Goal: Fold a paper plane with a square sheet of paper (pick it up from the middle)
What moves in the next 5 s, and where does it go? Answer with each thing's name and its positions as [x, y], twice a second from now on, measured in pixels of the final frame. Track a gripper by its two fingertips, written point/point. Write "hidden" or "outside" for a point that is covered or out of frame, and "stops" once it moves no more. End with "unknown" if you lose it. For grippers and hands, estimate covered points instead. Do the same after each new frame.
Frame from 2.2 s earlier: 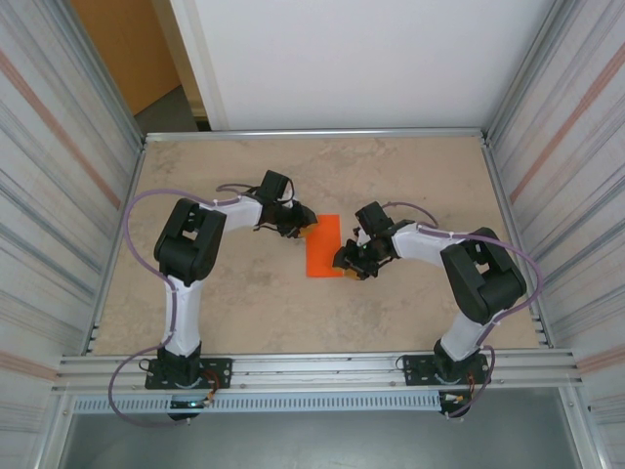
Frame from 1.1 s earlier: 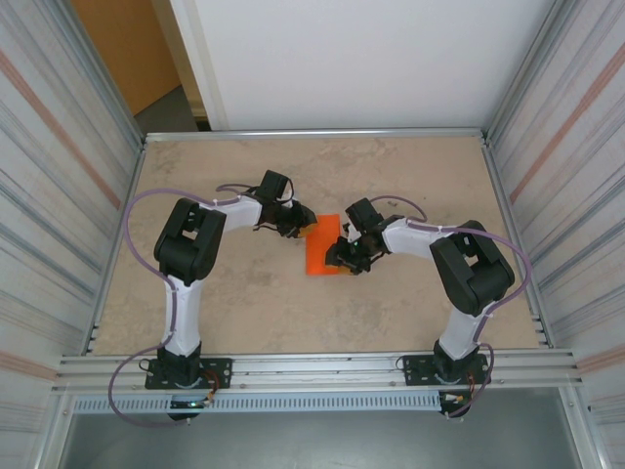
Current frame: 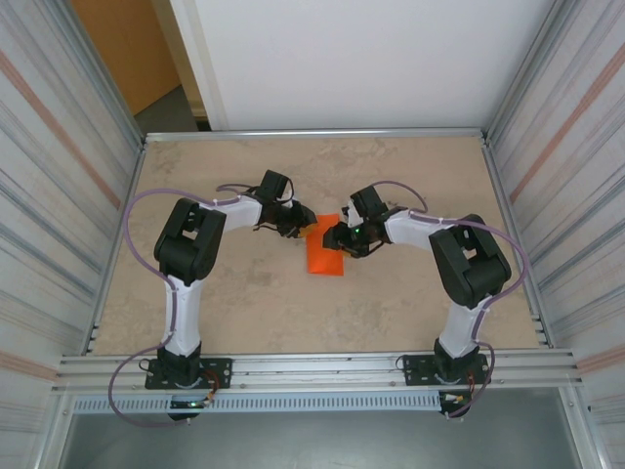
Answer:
folded orange paper: [323, 244] [322, 246] [322, 246] [326, 248] [333, 250] stops
robot's right gripper: [324, 246]/[337, 251] [324, 245]/[334, 249] [330, 261]/[334, 264] [335, 265]/[335, 265] [344, 269]/[344, 269] [344, 268]/[344, 268] [336, 262]/[336, 262] [328, 255]/[328, 255] stops

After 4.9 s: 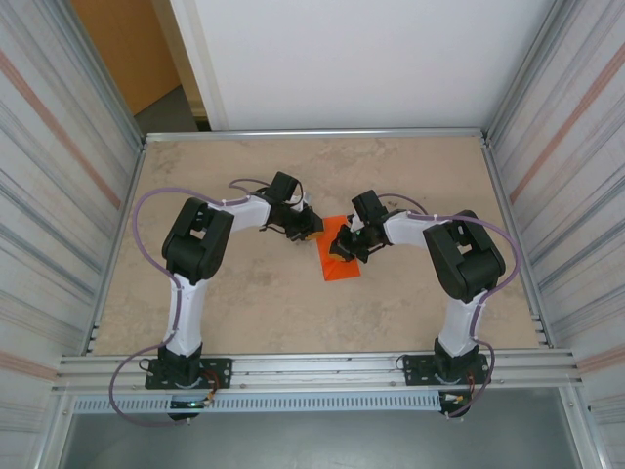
robot's left gripper: [321, 235]/[324, 233] [321, 235]/[324, 233] [321, 235]/[324, 233] [321, 235]/[324, 233] [308, 223]/[313, 220] [304, 234]/[308, 230] [322, 252]/[322, 251] stops
robot's right gripper: [330, 255]/[330, 255] [330, 256]/[330, 256] [330, 256]/[330, 256] [329, 255]/[331, 256] [324, 250]/[331, 256] [325, 251]/[331, 256] [330, 256]/[330, 256] [330, 257]/[330, 257] [330, 255]/[330, 255] [335, 245]/[336, 246] [341, 249]/[342, 249]

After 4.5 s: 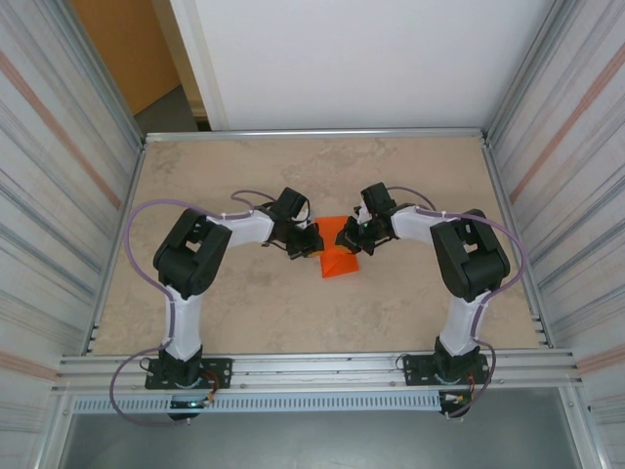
robot's left gripper: [323, 252]/[323, 252] [324, 251]/[324, 251] [327, 253]/[330, 251] [334, 266]/[337, 265] [333, 269]/[335, 268] [330, 269]/[331, 269] [328, 270]/[330, 270] [327, 272]/[328, 271] [318, 280]/[319, 279] [324, 266]/[326, 266] [327, 269]/[328, 269]

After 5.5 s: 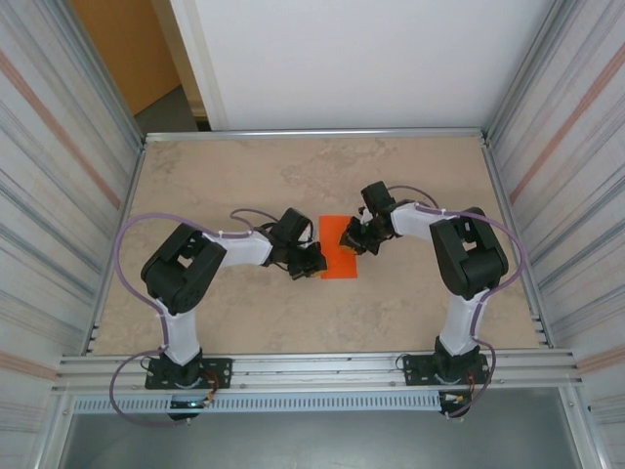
robot's right gripper: [341, 246]/[344, 248] [329, 255]/[329, 255] [328, 259]/[328, 259] [330, 261]/[330, 261] [342, 251]/[342, 251] [353, 235]/[353, 235] [329, 256]/[329, 256] [326, 261]/[326, 261] [326, 259]/[326, 259] [326, 261]/[326, 261] [353, 240]/[353, 240]

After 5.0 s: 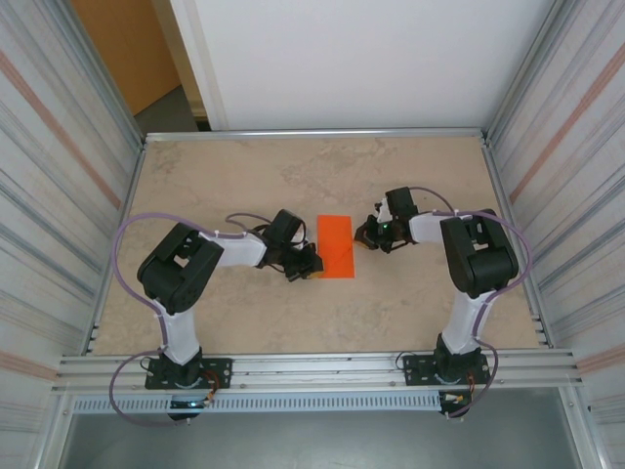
robot's left gripper: [323, 272]/[324, 272] [329, 253]/[332, 251] [322, 254]/[325, 252] stops
robot's right gripper: [353, 239]/[353, 239] [346, 242]/[355, 249] [342, 249]/[349, 256] [342, 250]/[347, 255] [338, 247]/[342, 252] [340, 250]/[344, 255] [335, 250]/[338, 253] [337, 250]/[340, 254] [335, 250]/[338, 252] [334, 250]/[337, 253] [329, 252]/[331, 254]

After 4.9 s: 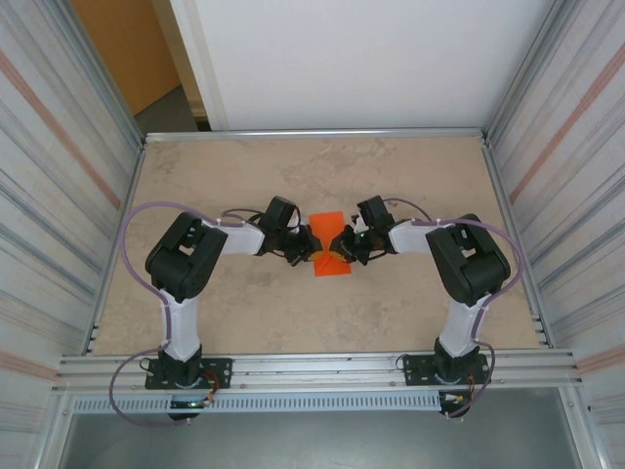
folded orange paper: [329, 243] [331, 242] [330, 202] [321, 199] [322, 194] [316, 194] [291, 204] [286, 223] [294, 232] stops
robot's left gripper: [324, 253]/[324, 253] [312, 244]/[314, 242] [291, 218]/[300, 205] [311, 217]/[317, 207] [314, 212]/[316, 208] [312, 211]/[312, 211] [288, 210]/[288, 210] [283, 232]/[284, 232] [299, 243]/[314, 244] [242, 245]/[267, 228] [242, 245]/[266, 226]
robot's right gripper: [329, 251]/[331, 253] [332, 249]/[332, 249] [330, 208]/[330, 208] [325, 203]/[325, 203] [325, 201]/[326, 202] [341, 200]/[347, 208] [371, 201]/[382, 212] [385, 207]/[397, 218] [385, 212]/[396, 223] [312, 231]/[321, 234] [288, 244]/[298, 246]

